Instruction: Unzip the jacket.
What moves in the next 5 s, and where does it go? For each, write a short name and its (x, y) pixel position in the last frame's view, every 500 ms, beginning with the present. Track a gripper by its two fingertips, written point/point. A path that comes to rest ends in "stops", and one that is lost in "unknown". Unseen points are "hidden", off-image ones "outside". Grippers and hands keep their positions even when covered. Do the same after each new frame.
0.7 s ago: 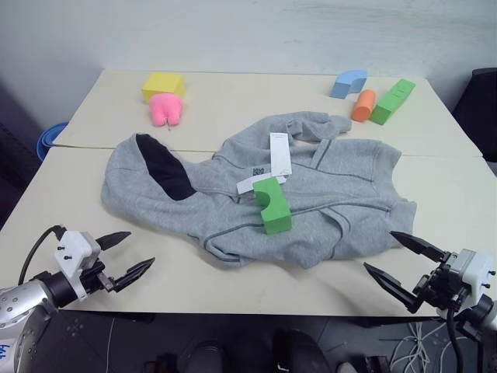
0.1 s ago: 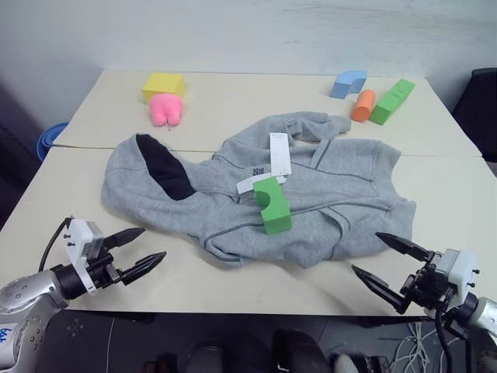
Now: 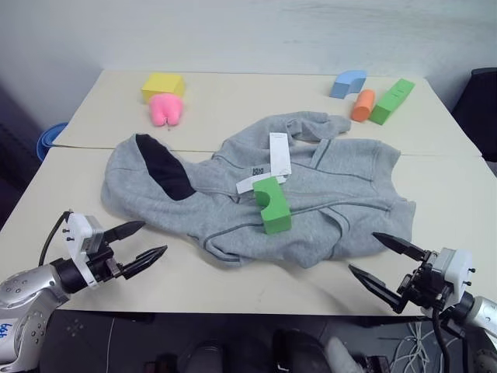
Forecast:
green arch block: (273, 205) (274, 208) (276, 211) (289, 202) (389, 184) (481, 206) (481, 210) stops
grey hooded jacket: (262, 192) (261, 191) (260, 190) (260, 190) (261, 190) (260, 190) (266, 191) (267, 195) (268, 215) (267, 241) (266, 246)
paper zipper tags: (272, 165) (271, 164) (270, 163) (270, 162) (271, 162) (269, 162) (277, 163) (278, 164) (276, 181) (268, 203) (266, 207)
left gripper: (145, 223)/(168, 246) (161, 219)/(181, 246) (176, 216)/(194, 245) (190, 211)/(206, 243) (203, 206)/(217, 239) (207, 210)/(217, 246) (195, 226)/(203, 260) (207, 242)/(211, 258) (205, 276)/(207, 281) (189, 278)/(190, 294) (207, 237)/(210, 267)
right gripper: (372, 233)/(348, 265) (340, 222)/(321, 246) (308, 210)/(294, 227) (295, 192)/(286, 200) (395, 179)/(391, 183) (476, 191)/(463, 205) (400, 210)/(386, 244) (371, 248)/(364, 266) (362, 296)/(360, 303) (369, 290)/(370, 321) (325, 228)/(316, 258)

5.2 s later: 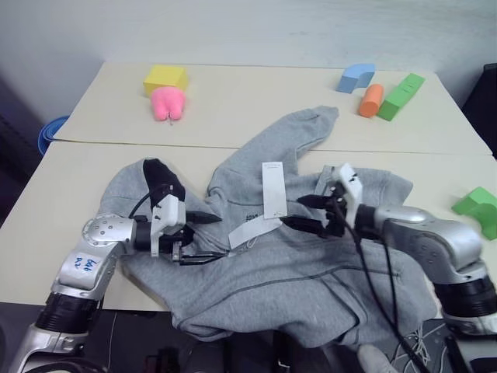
green arch block: (479, 211) (473, 206) (472, 205) (474, 207) (475, 208) (476, 209) (476, 210) (471, 204) (464, 202) (464, 202) (467, 205)
paper zipper tags: (266, 206) (257, 205) (256, 204) (255, 206) (261, 205) (270, 205) (299, 207) (423, 225) (426, 224) (436, 270) (441, 291)
left gripper: (222, 219)/(228, 254) (217, 229)/(221, 264) (215, 232)/(220, 267) (216, 232)/(221, 267) (217, 232)/(222, 266) (218, 232)/(223, 266) (218, 232)/(223, 267) (212, 239)/(217, 273) (205, 239)/(210, 275) (181, 230)/(187, 266) (172, 233)/(178, 270)
right gripper: (296, 200)/(279, 219) (277, 207)/(255, 228) (274, 200)/(258, 227) (268, 205)/(246, 232) (280, 201)/(265, 223) (298, 192)/(293, 209) (336, 186)/(339, 199) (463, 207)/(468, 218) (463, 205)/(467, 215) (460, 202)/(446, 235) (401, 221)/(394, 270)

